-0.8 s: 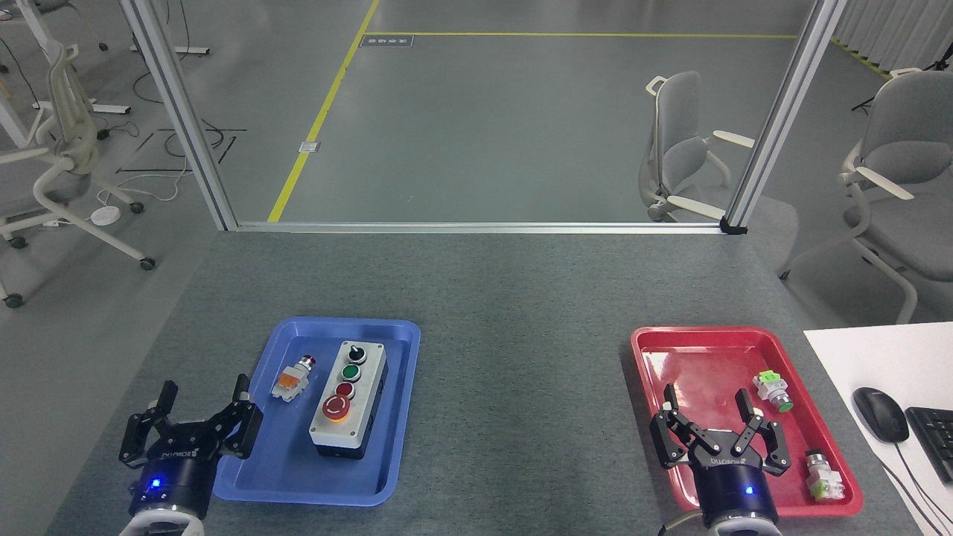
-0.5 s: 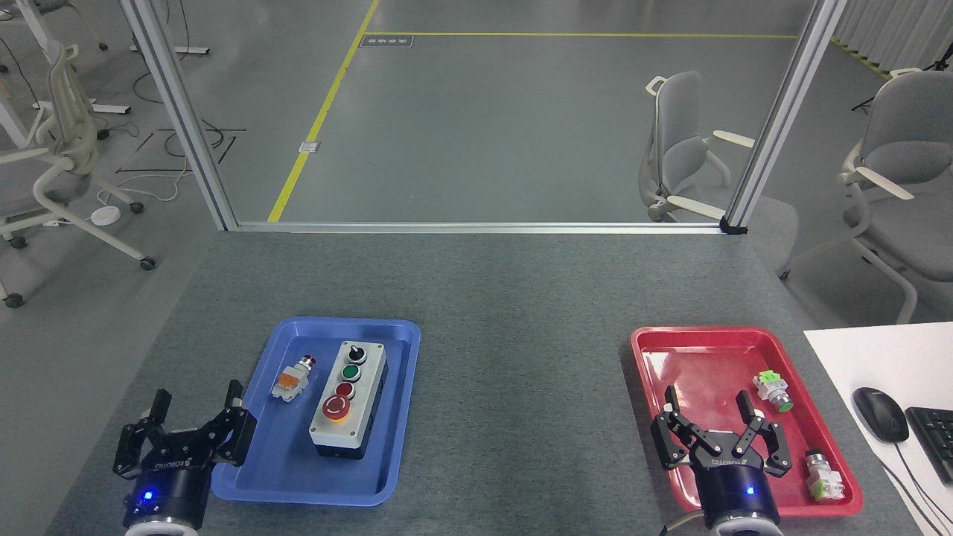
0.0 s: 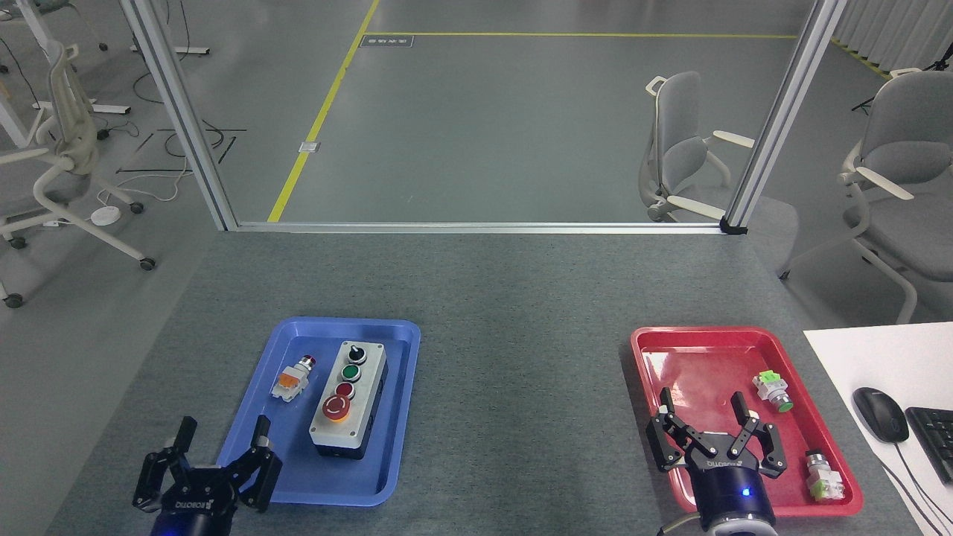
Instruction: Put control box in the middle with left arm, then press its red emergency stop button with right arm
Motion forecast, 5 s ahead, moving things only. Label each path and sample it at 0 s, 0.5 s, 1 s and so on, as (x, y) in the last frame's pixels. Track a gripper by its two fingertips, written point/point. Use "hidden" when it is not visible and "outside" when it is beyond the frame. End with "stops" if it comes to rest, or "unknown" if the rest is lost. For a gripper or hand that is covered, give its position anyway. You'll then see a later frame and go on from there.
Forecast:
grey control box with buttons: (348, 399) (348, 399) (348, 399) (349, 398) (354, 391) (374, 369) (443, 360) (529, 405) (556, 427) (550, 432) (541, 433)
robot's left gripper: (192, 418)/(260, 416) (281, 436)/(344, 438) (298, 432)/(359, 436) (307, 422)/(365, 427) (336, 406)/(369, 408) (347, 369)/(347, 369) (443, 374)/(443, 374) (536, 423)/(536, 423) (533, 432)/(561, 453) (516, 423)/(566, 459) (447, 432)/(497, 472)
robot's right gripper: (730, 391)/(665, 389) (725, 389)/(660, 388) (725, 391)/(660, 389) (725, 392)/(660, 390) (724, 395)/(659, 392) (724, 394)/(659, 392) (721, 397)/(657, 395) (719, 398)/(656, 397) (718, 398)/(655, 397) (714, 400)/(652, 398) (685, 396)/(643, 396)

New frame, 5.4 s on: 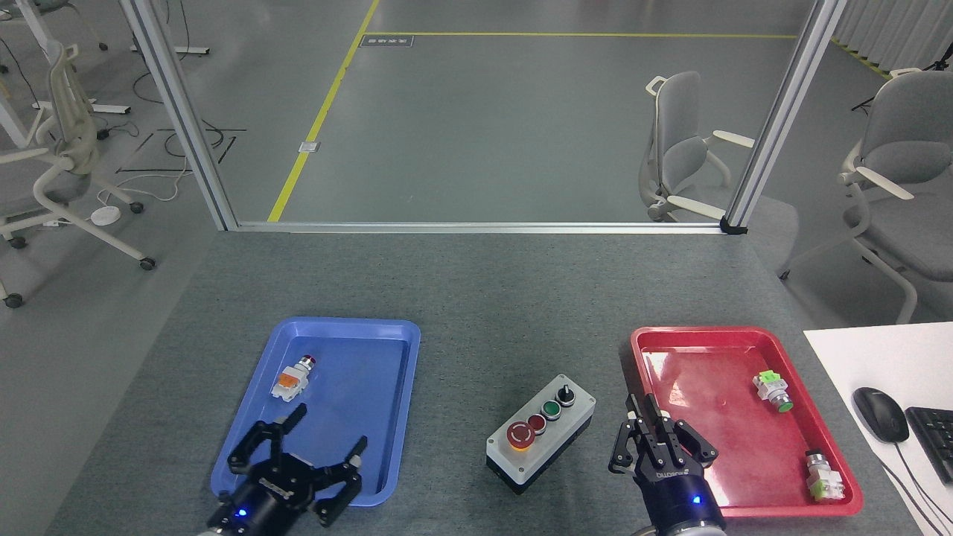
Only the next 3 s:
robot's left gripper: (310, 407)/(366, 437) (155, 361)/(218, 353) (149, 356)/(211, 337) (155, 359)/(217, 341) (175, 385)/(236, 370) (206, 397)/(264, 382) (206, 397)/(264, 382)
robot's right gripper: (639, 395)/(634, 395) (587, 399)/(587, 399) (538, 398)/(538, 398) (519, 429)/(519, 429) (534, 405)/(534, 405) (686, 403)/(627, 406) (742, 415)/(677, 413)

